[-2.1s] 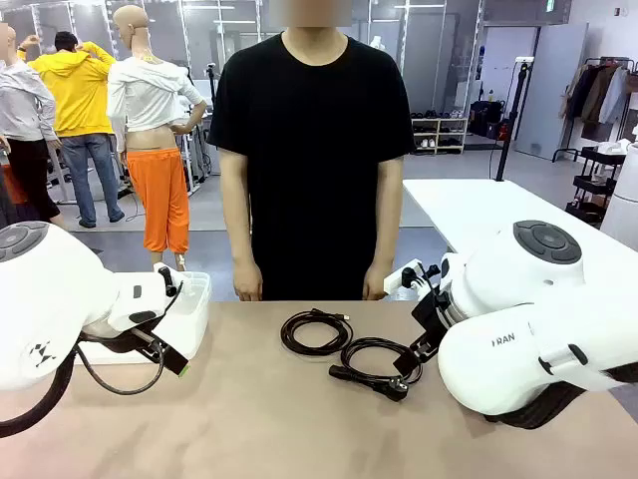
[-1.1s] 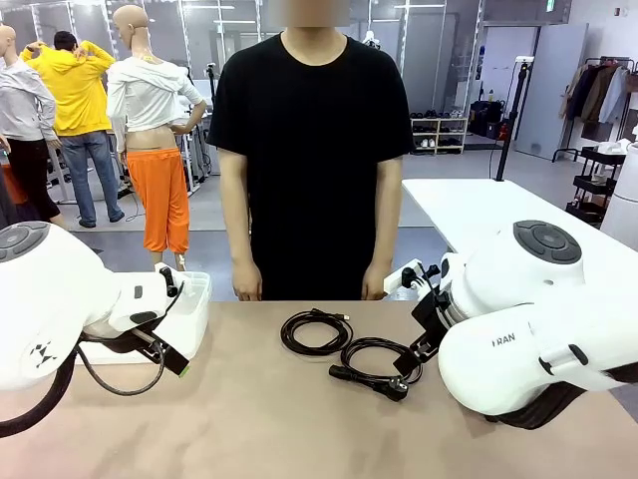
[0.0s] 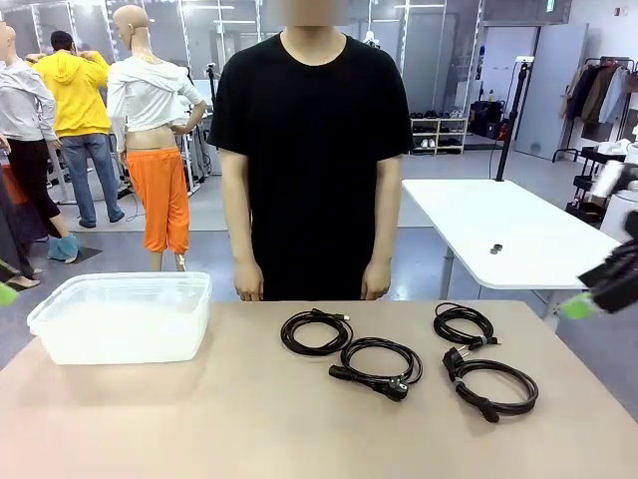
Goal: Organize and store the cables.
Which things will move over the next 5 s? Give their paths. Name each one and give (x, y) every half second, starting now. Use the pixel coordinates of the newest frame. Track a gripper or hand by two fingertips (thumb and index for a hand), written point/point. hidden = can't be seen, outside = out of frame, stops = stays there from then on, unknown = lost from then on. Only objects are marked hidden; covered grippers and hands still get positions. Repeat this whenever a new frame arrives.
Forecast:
coiled black power cord: (379, 367) (379, 367) (379, 367) (379, 367) (379, 367) (379, 367) (379, 367) (379, 367) (379, 367) (384, 333) (400, 254)
grey velcro cable tie: (497, 246) (497, 246) (497, 246) (497, 246) (497, 246) (508, 234) (479, 230) (419, 237) (401, 249) (407, 246) (422, 228)
hand on the left: (262, 298)/(256, 306) (260, 298)/(254, 306) (261, 302)/(254, 311) (286, 303)/(280, 313) (335, 297)/(329, 305) (366, 290)/(358, 296) (368, 289)/(361, 296) (366, 292)/(362, 301) (362, 368)/(355, 386) (379, 333)/(375, 348) (405, 245)/(403, 258)
hand on the right: (362, 295)/(369, 300) (360, 292)/(366, 297) (359, 278)/(363, 283) (400, 251)/(406, 257) (481, 232)/(490, 229) (501, 231)/(510, 231) (474, 228)/(480, 231) (417, 233)/(419, 241) (401, 245)/(402, 252) (408, 242)/(407, 251) (420, 224)/(424, 232)
robot's left gripper: (14, 301)/(16, 278) outside outside stops
robot's right gripper: (573, 283)/(559, 309) outside outside stops

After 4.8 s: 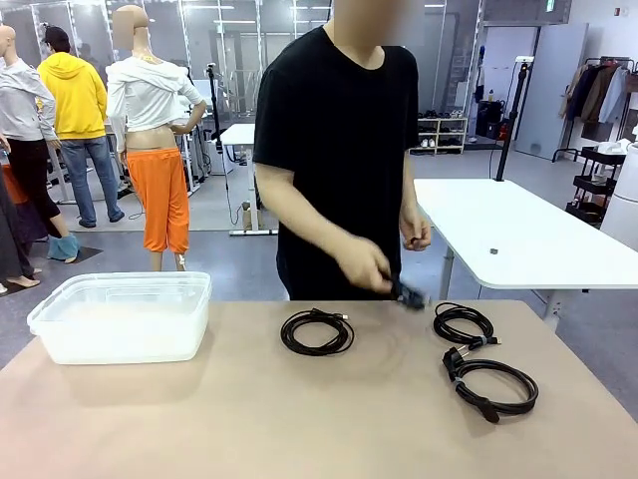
coiled black power cord: (391, 282) (414, 213) (424, 204) (426, 205) (433, 207) (442, 196) (431, 199) (427, 199) (427, 196) (429, 195) (432, 200)
grey velcro cable tie: (415, 242) (434, 209) (448, 200) (446, 201) (443, 202) (440, 195) (444, 199) (445, 197) (445, 190) stops
hand on the left: (390, 273)/(388, 290) (429, 203)/(425, 210) (446, 194)/(442, 202) (446, 200)/(443, 213) (439, 206)/(434, 217) (439, 201)/(432, 210) (446, 198)/(441, 207) (449, 191)/(445, 202) (451, 182)/(450, 193) (449, 164)/(450, 175) (446, 165)/(446, 177)
hand on the right: (414, 237)/(416, 246) (431, 205)/(438, 210) (447, 196)/(454, 203) (443, 197)/(450, 208) (440, 199)/(449, 207) (443, 188)/(462, 194) (444, 192)/(454, 201) (445, 188)/(453, 196) (446, 182)/(455, 190) (447, 178)/(458, 188) (447, 184)/(460, 195)
robot's right gripper: outside outside (580, 311)/(547, 323) (531, 342)/(486, 348) (530, 341)/(486, 346) (517, 358)/(473, 359) (496, 386)/(452, 383) (481, 380)/(437, 374) (468, 388)/(432, 383) (464, 388)/(442, 387) (459, 387)/(453, 387)

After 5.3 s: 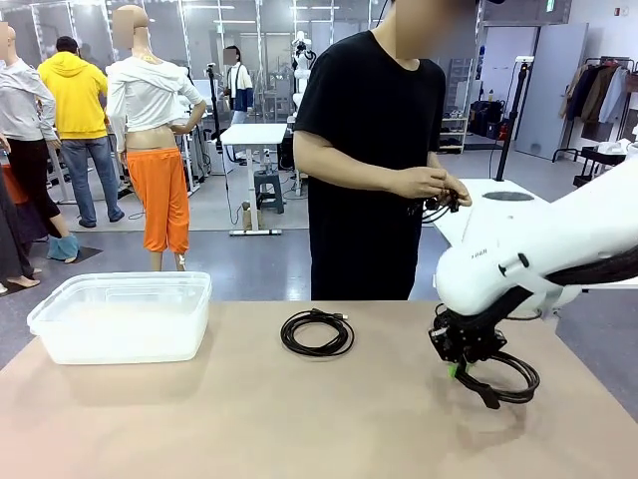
black power cord with grey strap: (493, 373) (436, 355) (377, 372) (319, 389) (294, 398) stops
coiled black power cord: (433, 205) hidden hidden hidden hidden hidden hidden hidden (443, 197) (437, 194) (429, 192)
grey velcro cable tie: (445, 195) hidden hidden hidden hidden hidden hidden hidden (447, 178) stops
hand on the left: (446, 178)/(446, 191) outside outside outside outside outside outside (443, 176)/(444, 188) (452, 171)/(448, 185) (452, 170)/(451, 181) (451, 170)/(455, 182)
hand on the right: (447, 190)/(460, 199) outside outside outside outside outside outside outside (446, 169)/(458, 177) (444, 162)/(454, 172) (441, 161)/(451, 170)
robot's right gripper: (461, 376)/(452, 376) (405, 358)/(395, 358) (323, 370)/(314, 371) (269, 399)/(260, 400) (279, 396)/(238, 400) (281, 387)/(236, 391) (346, 355)/(300, 358) (482, 350)/(437, 349) (599, 359)/(584, 368) (632, 383)/outside (627, 381)/(634, 404)

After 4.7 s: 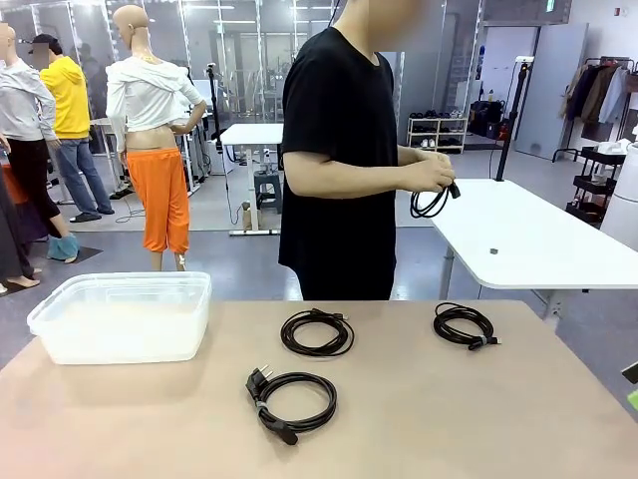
coiled black power cord: (434, 193) (427, 192) (426, 190) (427, 186) (430, 179) (430, 180) (428, 185) stops
grey velcro cable tie: (446, 179) (447, 180) (446, 180) (448, 175) (451, 166) (450, 167) (448, 170) stops
hand on the left: (451, 169)/(453, 181) (451, 171)/(457, 183) (451, 169)/(457, 180) (452, 162)/(458, 173) (453, 152)/(461, 163) (453, 153)/(461, 163) (452, 158)/(459, 169) (452, 160)/(459, 171) (452, 162)/(459, 174) (452, 163)/(458, 174) (453, 160)/(457, 169)
hand on the right: (442, 160)/(452, 170) (441, 162)/(451, 170) (441, 160)/(452, 168) (442, 156)/(453, 163) (442, 148)/(453, 155) (443, 148)/(454, 155) (444, 149)/(456, 157) (444, 151)/(456, 159) stops
robot's left gripper: outside outside (92, 314)/(72, 282) (212, 357)/(181, 316) (205, 348)/(175, 310) (218, 360)/(180, 327) (280, 372)/(224, 366) (289, 365)/(234, 362) (273, 375)/(220, 382) (281, 389)/(233, 404) (275, 413)/(246, 422)

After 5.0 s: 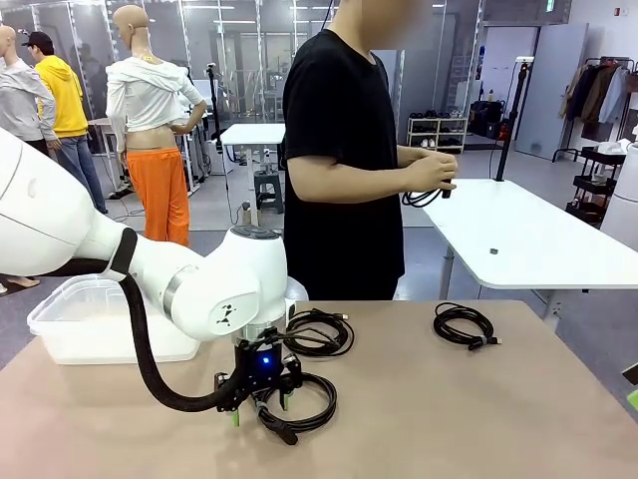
black power cord with grey strap: (293, 403) (294, 405) (291, 395) (271, 347) (251, 328) (231, 317) (134, 267) (90, 272) (90, 275) (100, 286) (113, 298)
coiled black power cord: (426, 186) (426, 187) (426, 187) (429, 185) (437, 191) (436, 203) (428, 215) (407, 235) (393, 251) (413, 297) (443, 349)
grey velcro cable tie: (447, 174) (449, 175) (452, 177) (455, 178) (458, 189) (453, 203) (430, 214) (401, 236) (383, 254) (394, 294) (413, 340)
hand on the left: (453, 160)/(457, 169) (456, 164)/(460, 173) (459, 168)/(464, 177) (461, 172)/(464, 183) (459, 183)/(461, 192) (455, 198)/(453, 207) (431, 214)/(427, 224) (405, 238)/(398, 246) (387, 258)/(377, 265) (399, 296)/(390, 305) (418, 337)/(411, 350)
hand on the right: (443, 157)/(454, 163) (445, 158)/(456, 164) (449, 160)/(460, 166) (458, 167)/(467, 175) (460, 180)/(466, 192) (454, 198)/(463, 210) (446, 214)/(454, 226) (426, 236)/(435, 249) (409, 250)/(423, 260) (412, 252)/(420, 261) (421, 249)/(419, 259)
robot's left gripper: (275, 413)/(246, 422) (270, 418)/(253, 423) (268, 415)/(259, 418) (236, 338)/(226, 339) (223, 328)/(213, 328) (217, 322)/(207, 322) (101, 265)/(92, 266) (62, 280)/(53, 282) (63, 282)/(54, 285) (70, 286)/(61, 288) (89, 303)/(79, 305)

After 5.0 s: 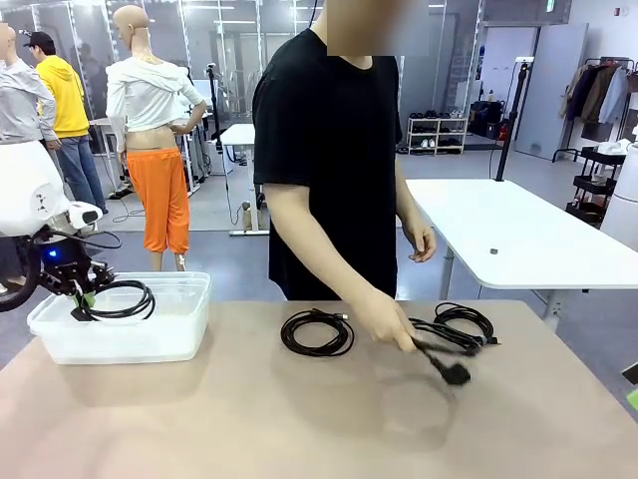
black power cord with grey strap: (113, 298) (111, 313) (110, 328) stops
coiled black power cord: (443, 349) (453, 370) (463, 390) stops
thin coiled black cable: (317, 332) (317, 332) (317, 332) (317, 332) (317, 332) (317, 332) (317, 332) (324, 328) (352, 306) (406, 257) (460, 208)
grey velcro cable tie: (413, 340) (419, 360) (426, 379) stops
hand on the left: (418, 337)/(411, 350) (424, 356)/(421, 378) (430, 374)/(431, 405) (424, 365)/(435, 396) (375, 261)/(374, 268) (357, 271)/(359, 278) (337, 287)/(341, 296) (333, 310)/(328, 319) (370, 290)/(365, 300) (416, 236)/(414, 248) (463, 183)/(464, 196)
hand on the right: (421, 249)/(419, 259) (424, 246)/(421, 256) (427, 243)/(424, 252) (425, 245)/(421, 254) (410, 262)/(402, 268) (414, 250)/(407, 257) (415, 239)/(404, 246) (417, 226)/(409, 232) (440, 211)/(430, 219) (445, 198)/(443, 208) (450, 186)/(456, 198)
robot's left gripper: (89, 303)/(79, 305) (99, 298)/(56, 302) (96, 290)/(52, 294) (96, 292)/(52, 296) (96, 292)/(52, 296) (96, 279)/(53, 283) (22, 265)/outside outside outside stops
robot's right gripper: (628, 382)/(634, 405) (628, 382)/(634, 405) (628, 382)/(634, 405) (628, 382)/(634, 405) (628, 382)/(634, 405) (628, 382)/(634, 405) (628, 382)/(634, 405) (628, 382)/(634, 405) (628, 382)/(634, 405) (628, 382)/(634, 405) (593, 373)/(584, 386)

